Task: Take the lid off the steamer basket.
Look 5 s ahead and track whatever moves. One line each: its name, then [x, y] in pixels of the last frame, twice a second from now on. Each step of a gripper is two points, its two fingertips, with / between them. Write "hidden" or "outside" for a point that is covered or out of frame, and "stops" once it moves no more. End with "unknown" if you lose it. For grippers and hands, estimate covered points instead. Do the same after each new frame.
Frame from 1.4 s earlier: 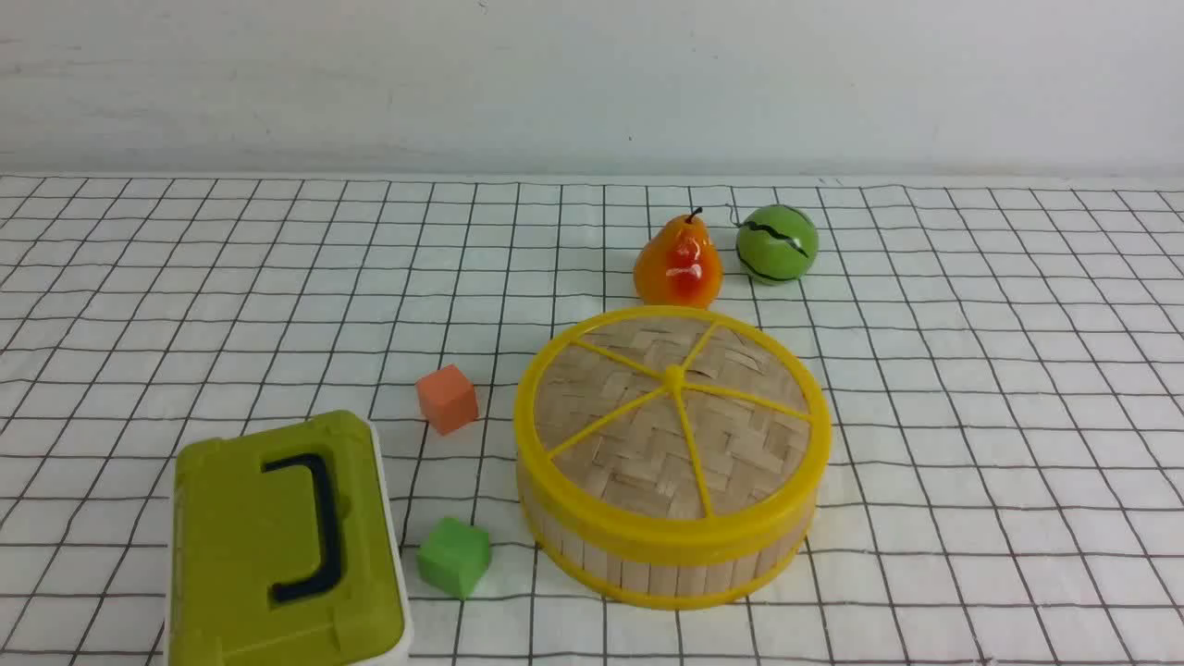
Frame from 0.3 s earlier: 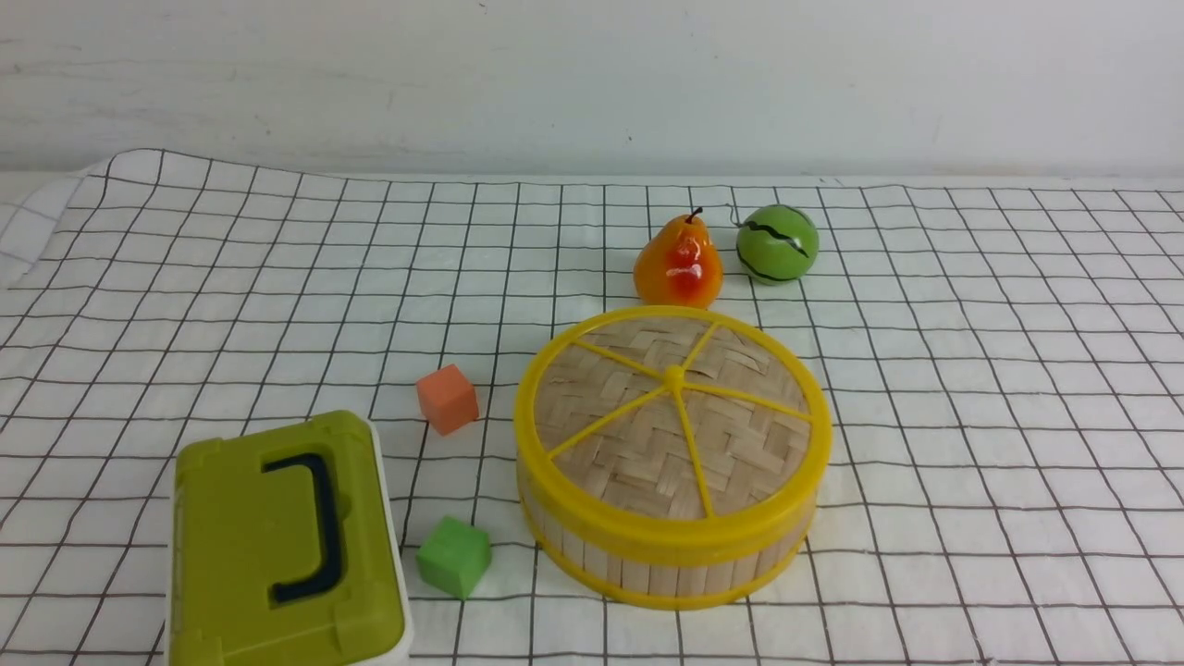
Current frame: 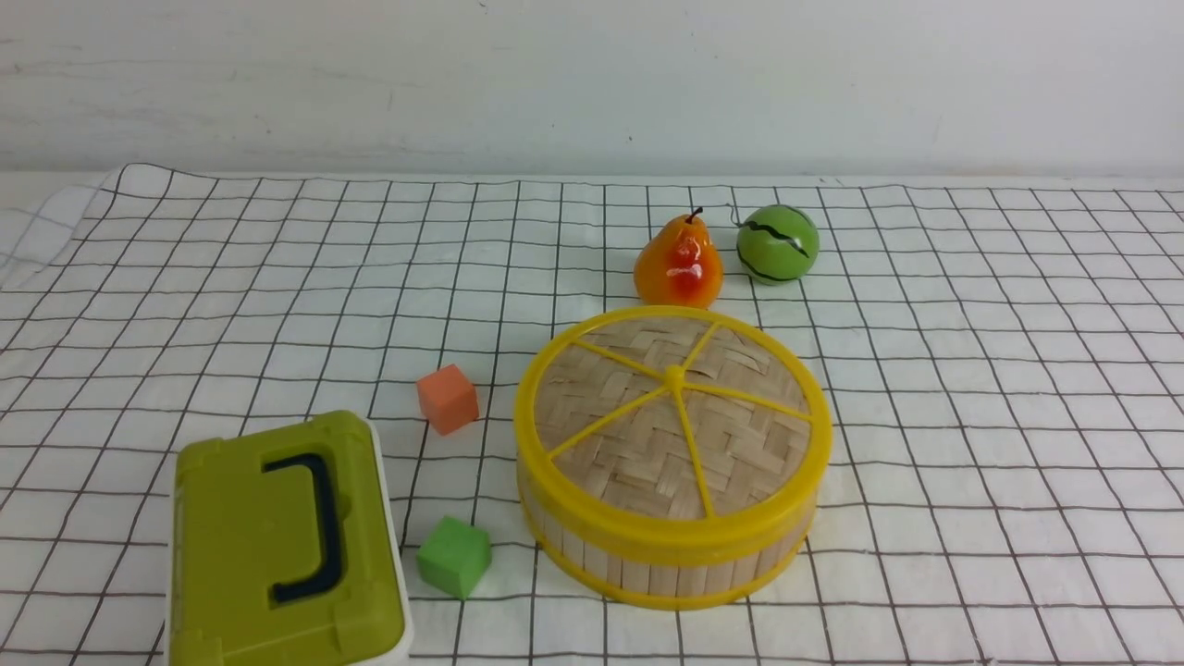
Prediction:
yellow-rimmed woven steamer lid: [673, 431] [673, 431] [673, 431] [673, 431] [673, 431] [673, 431] [673, 431] [673, 431] [673, 431] [699, 331] [1054, 335]
robot's right gripper: outside outside outside outside outside [965, 393]/[966, 391] [691, 346]/[725, 315] [652, 389]/[708, 353] [657, 387]/[680, 375] [693, 280]/[708, 271] [1052, 269]/[1073, 264]

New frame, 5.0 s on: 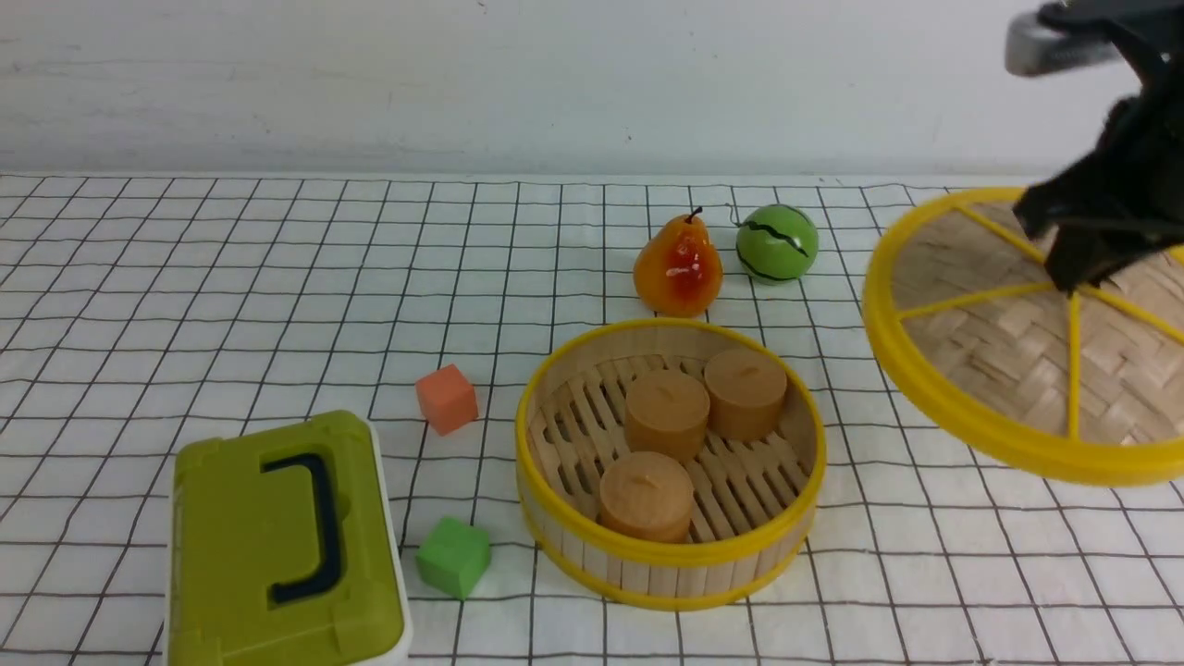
yellow-rimmed woven steamer lid: [1054, 335] [1026, 393] [997, 452] [986, 475] stops
robot's right gripper: [1052, 269]/[1073, 264] [1003, 386]/[1021, 383] [980, 416]/[1033, 410] [1110, 241]/[1114, 240] outside outside outside outside outside outside outside

